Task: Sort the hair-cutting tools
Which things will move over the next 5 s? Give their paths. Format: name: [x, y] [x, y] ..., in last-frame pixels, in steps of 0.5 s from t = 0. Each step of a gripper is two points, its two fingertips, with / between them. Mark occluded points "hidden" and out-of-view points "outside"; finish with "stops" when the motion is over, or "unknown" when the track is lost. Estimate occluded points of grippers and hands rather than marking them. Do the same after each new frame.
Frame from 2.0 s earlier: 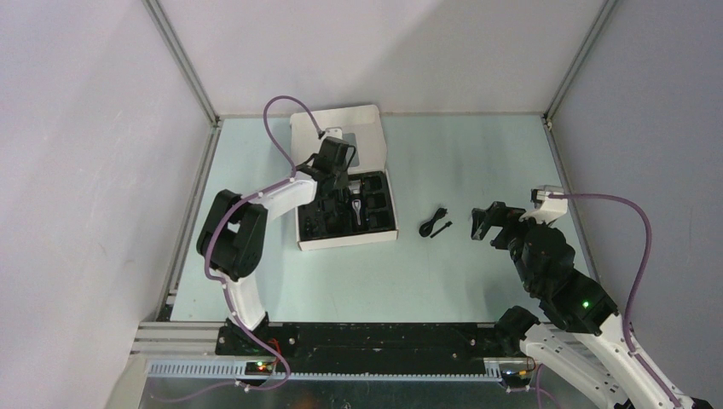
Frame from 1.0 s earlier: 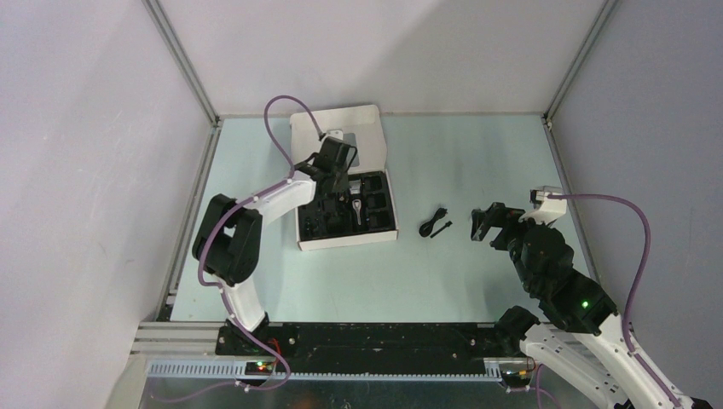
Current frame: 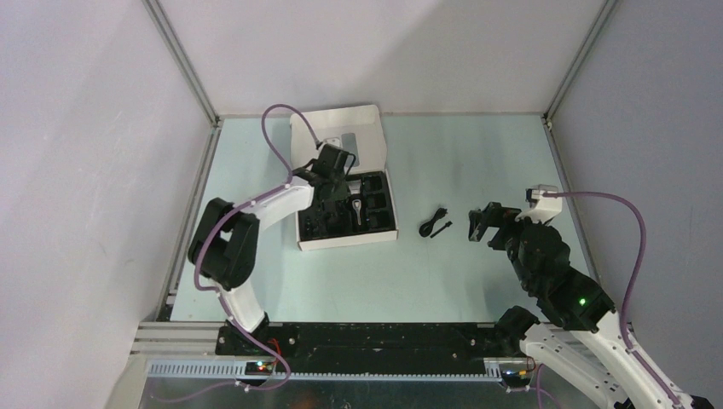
small white oil bottle: hidden hidden hidden hidden hidden [470, 220] hidden hidden hidden [361, 223] [356, 221]
robot's left gripper: [338, 192]/[342, 192] [296, 155]/[323, 150] [229, 194]/[264, 181] [227, 211]/[263, 201] [230, 226]/[265, 216] [228, 229]/[263, 219] [246, 229]/[280, 222] [292, 212]/[319, 208] [332, 211]/[355, 210] [343, 208]/[363, 208] [349, 210]/[365, 212]
robot's right gripper: [472, 211]/[508, 215] [458, 213]/[492, 218] [462, 206]/[494, 216] [467, 216]/[488, 225] [465, 221]/[479, 227] [470, 222]/[475, 224] [458, 213]/[462, 215] [392, 217]/[397, 216] [365, 230]/[369, 228] [359, 227]/[363, 225] [358, 227]/[362, 225]

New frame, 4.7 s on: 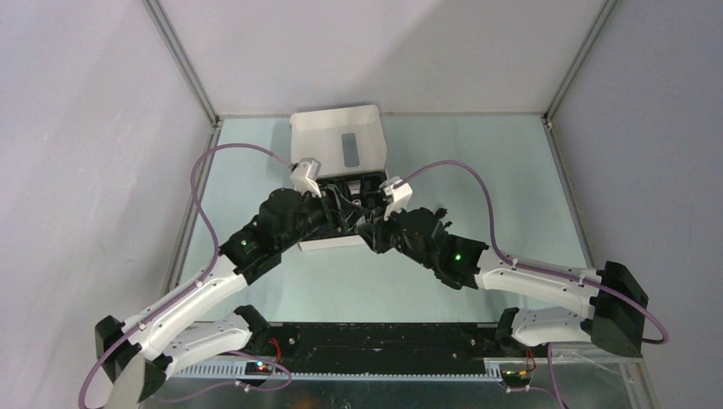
small white oil bottle: [361, 223] [351, 220] [340, 217] hidden hidden [308, 230] stops
robot's left gripper: [346, 207]/[364, 208] [356, 211]/[365, 212] [337, 204]/[343, 204] [308, 201]/[313, 200] [304, 219]/[309, 219] [299, 221]/[310, 221] [296, 219]/[306, 219] [304, 222]/[307, 222] [306, 222]/[309, 222] [275, 190]/[307, 186] [237, 201]/[274, 195]
robot's right gripper: [358, 227]/[362, 225] [358, 227]/[362, 225] [373, 219]/[398, 210] [459, 203]/[491, 210] [499, 216]/[532, 232] [503, 217]/[535, 234] [502, 217]/[535, 234] [502, 217]/[535, 234] [502, 217]/[534, 234] [470, 217]/[505, 226] [437, 224]/[465, 231]

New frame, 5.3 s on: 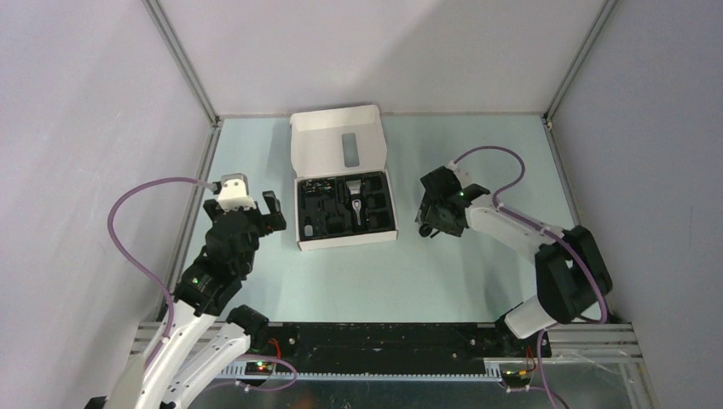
coiled black cable: [433, 221] [430, 222] [420, 219] [403, 218] [389, 219] [375, 220] [355, 198] [327, 184] [322, 185] stops
robot's left gripper: [239, 205]/[276, 200] [237, 204]/[274, 199] [256, 202]/[292, 200] [306, 196]/[333, 196] [348, 201]/[370, 207] [371, 206]/[378, 209] [357, 191]/[361, 192] [315, 176]/[318, 175] [313, 176]/[316, 177] [317, 186]/[320, 188] [313, 184]/[323, 194]
robot's right gripper: [424, 222]/[447, 230] [421, 226]/[433, 231] [418, 223]/[419, 223] [395, 220]/[396, 220] [374, 221]/[375, 221] [369, 227]/[370, 226] [373, 227]/[392, 217] [409, 221]/[434, 216] [422, 223]/[447, 220] stops

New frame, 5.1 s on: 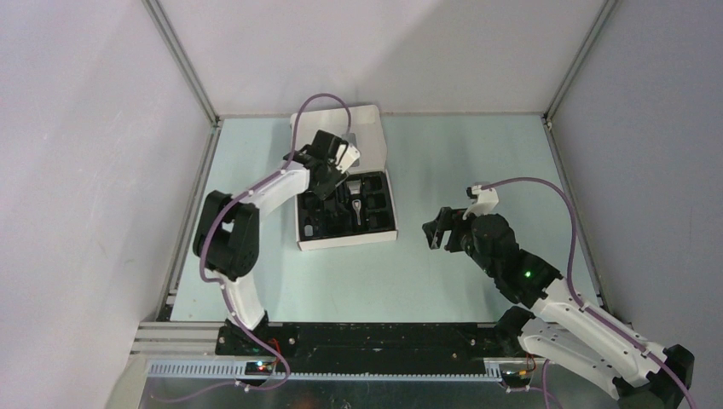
small black cleaning brush: hidden hidden hidden [436, 230] [437, 231] [439, 238] [442, 251] [441, 255] stops
robot's left gripper: [312, 180]/[323, 191] [281, 142]/[314, 155] [235, 176]/[274, 173] [228, 199]/[266, 192] stops
robot's right gripper: [425, 225]/[450, 222] [425, 228]/[451, 231] [425, 223]/[447, 229] [431, 228]/[444, 234] [433, 229]/[439, 232] [440, 241]/[441, 241] [442, 258]/[443, 258] [440, 252]/[445, 253] [439, 252]/[444, 253] stops

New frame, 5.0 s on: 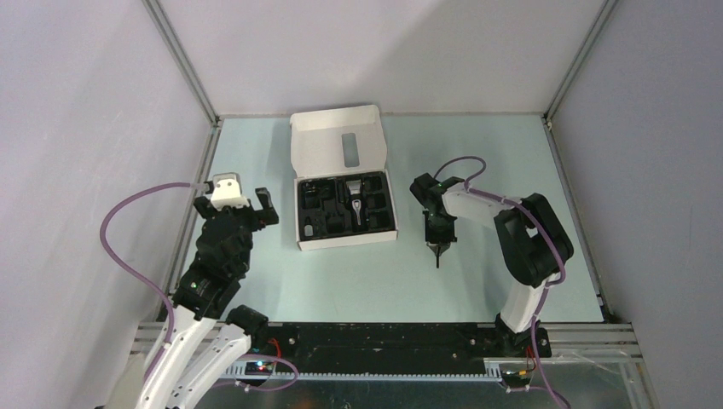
small black cleaning brush: [437, 255] [430, 251] [422, 240] [409, 230] [396, 232] [394, 232] [394, 232] [379, 222] [322, 188] [307, 194] [309, 196]
robot's left gripper: [229, 197]/[267, 192] [248, 197]/[284, 195] [309, 207]/[336, 210] [349, 217]/[370, 219] [374, 214]/[389, 216] [383, 215]/[395, 215] [396, 218]/[396, 218] [388, 213]/[388, 213] [332, 194]/[332, 194] [315, 209]/[315, 209] [316, 210]/[316, 210]
robot's right gripper: [439, 253]/[439, 253] [432, 248]/[432, 248] [424, 233]/[424, 233] [406, 227]/[406, 227] [396, 228]/[396, 228] [394, 228]/[394, 228] [394, 228]/[394, 228] [393, 222]/[411, 220] [446, 208]/[480, 211] [498, 210]/[537, 221] [505, 210]/[544, 223]

